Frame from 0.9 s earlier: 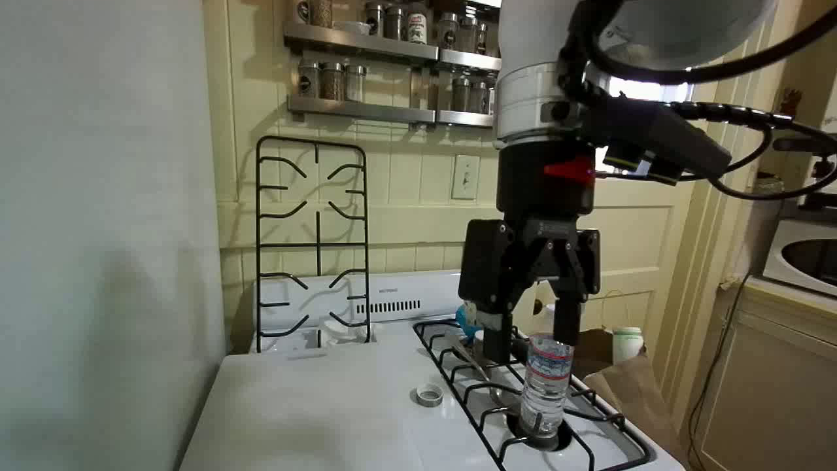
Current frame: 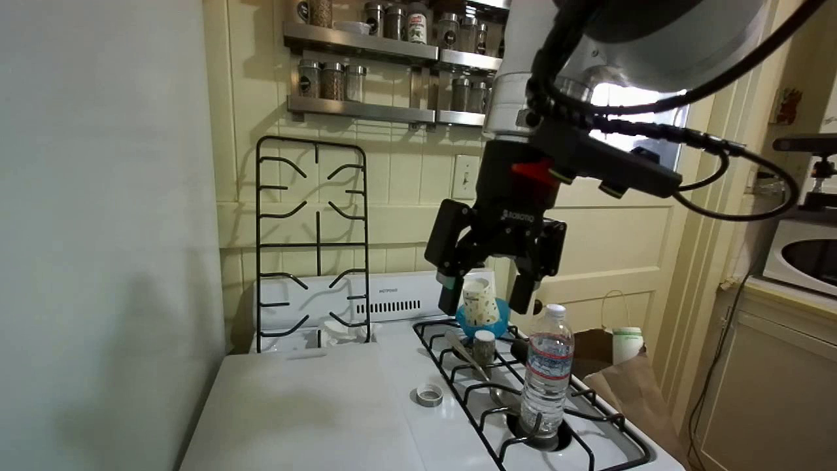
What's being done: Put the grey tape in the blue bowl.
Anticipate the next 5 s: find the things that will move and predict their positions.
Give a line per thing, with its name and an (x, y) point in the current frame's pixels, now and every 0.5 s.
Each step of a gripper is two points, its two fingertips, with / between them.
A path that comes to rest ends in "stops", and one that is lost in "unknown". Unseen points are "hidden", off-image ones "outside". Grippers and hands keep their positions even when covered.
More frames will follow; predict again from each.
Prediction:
grey tape roll: (429, 395) (429, 395) (429, 395) (429, 395) (429, 395) (429, 395) (429, 395) (429, 395) (429, 395) (424, 391) (428, 360)
gripper: (516, 311)/(452, 314) (488, 312)/(432, 315) (489, 332)/(432, 334) (493, 354)/(433, 344) (484, 389)/(432, 372) (470, 397)/(422, 376) (463, 383)/(426, 356) (451, 396)/(417, 367) (440, 408)/(409, 379) (428, 402)/(412, 386) (432, 373)/(418, 357)

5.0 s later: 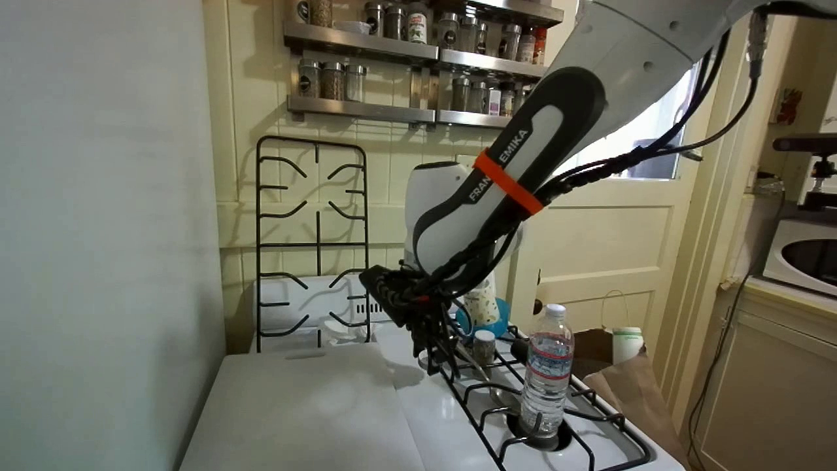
grey tape roll: (428, 360) (447, 300) (473, 289) (502, 282) (524, 266) (524, 274) (513, 286) (507, 298) (494, 300) (489, 306) hidden
gripper: (432, 373)/(418, 357) (447, 309)/(438, 292) (457, 301)/(451, 283) (499, 296)/(496, 279) (519, 276)/(518, 260) (522, 284)/(522, 269) (498, 290)/(501, 279) (505, 303)/(508, 293) (489, 299)/(494, 290) (481, 310)/(486, 302) (496, 303)/(503, 287)

